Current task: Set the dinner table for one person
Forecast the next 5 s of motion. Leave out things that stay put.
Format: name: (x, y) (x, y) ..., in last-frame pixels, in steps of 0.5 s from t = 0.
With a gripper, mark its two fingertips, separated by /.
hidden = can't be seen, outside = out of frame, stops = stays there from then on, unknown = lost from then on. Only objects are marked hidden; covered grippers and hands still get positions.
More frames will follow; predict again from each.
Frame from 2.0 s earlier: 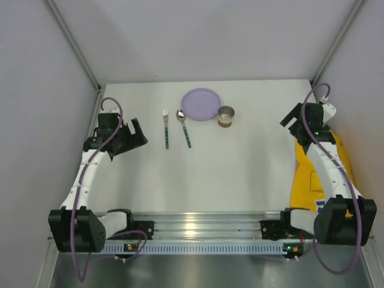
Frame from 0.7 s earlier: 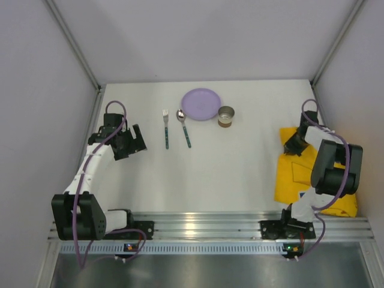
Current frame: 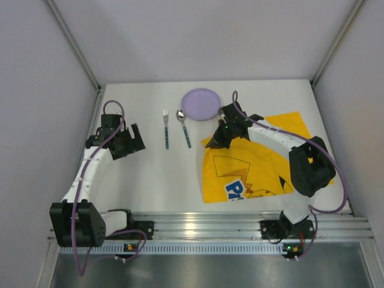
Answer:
yellow placemat: (266, 159) (242, 164) (242, 164) (242, 164) (242, 164) (241, 165) (233, 168) stops
green-handled fork: (166, 129) (166, 129) (166, 129) (166, 129) (165, 129) (162, 131) (163, 128) (186, 156) (186, 162) stops
robot's left gripper: (126, 154)/(144, 147) (125, 155)/(143, 148) (134, 152)/(152, 147) (151, 138)/(168, 136) (166, 131)/(167, 131) (159, 132)/(159, 132) (163, 130)/(164, 130) (188, 153)/(189, 153) (184, 163)/(190, 164) (170, 150)/(183, 151) (172, 153)/(176, 154)
robot's right gripper: (207, 147)/(207, 147) (179, 143)/(195, 155) (224, 149)/(241, 160) (228, 156)/(246, 165) (230, 161)/(249, 169) (220, 168)/(239, 175) (210, 172)/(229, 178) (217, 163)/(238, 168) (226, 163)/(246, 169) stops

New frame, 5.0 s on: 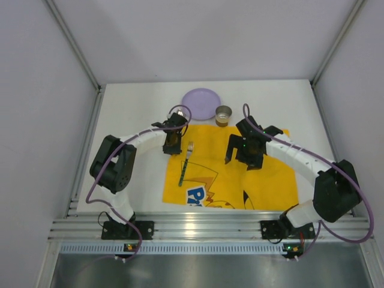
green-handled fork: (186, 164) (181, 169) stops
green-handled spoon: (181, 128) (179, 128) (179, 128) (179, 128) hidden hidden (172, 116) (219, 101) (253, 146) (258, 164) (265, 168)
robot's left gripper: (172, 153)/(176, 154) (169, 161)/(169, 161) (145, 157)/(164, 156) (138, 156)/(158, 153) (139, 157)/(159, 154) (138, 157)/(158, 154) (138, 156)/(158, 153) (138, 150)/(158, 148) stops
robot's right gripper: (227, 162)/(248, 168) (206, 130)/(226, 135) (175, 123)/(193, 128) (172, 125)/(185, 129) (176, 127)/(181, 128) (179, 128)/(180, 128) (173, 121)/(175, 121) (207, 92)/(209, 92) (257, 148)/(258, 149) (259, 163)/(260, 164) (254, 160)/(275, 160)

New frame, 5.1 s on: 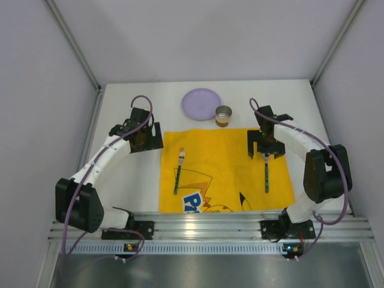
metal cup: (223, 116) (223, 116) (223, 116) (224, 117) (224, 114) (226, 109) (248, 116) (262, 134) stops
robot's left gripper: (140, 150)/(160, 146) (137, 151)/(158, 146) (126, 153)/(148, 148) stops
robot's right gripper: (253, 157)/(274, 157) (227, 104)/(246, 106) (223, 100)/(240, 104) (228, 114)/(246, 119) (230, 114)/(243, 117) (231, 105)/(231, 105) (261, 120)/(262, 120) (273, 133)/(273, 133) (272, 135)/(275, 136) (264, 124)/(283, 131) (259, 91)/(279, 99)

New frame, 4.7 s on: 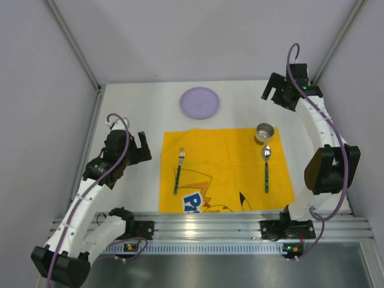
purple plate: (199, 103) (199, 103) (199, 103) (199, 103) (199, 103) (195, 101) (201, 99) (210, 97) (225, 161) (226, 165) (226, 168)
robot's right gripper: (264, 98)/(284, 106) (245, 90)/(264, 96) (205, 100)/(221, 106) (205, 106)/(220, 113) (205, 103)/(217, 112) (211, 109)/(211, 109) (209, 103)/(209, 103) (232, 106)/(232, 107) (247, 169)/(247, 169) (241, 172)/(253, 178) (235, 148)/(253, 154)

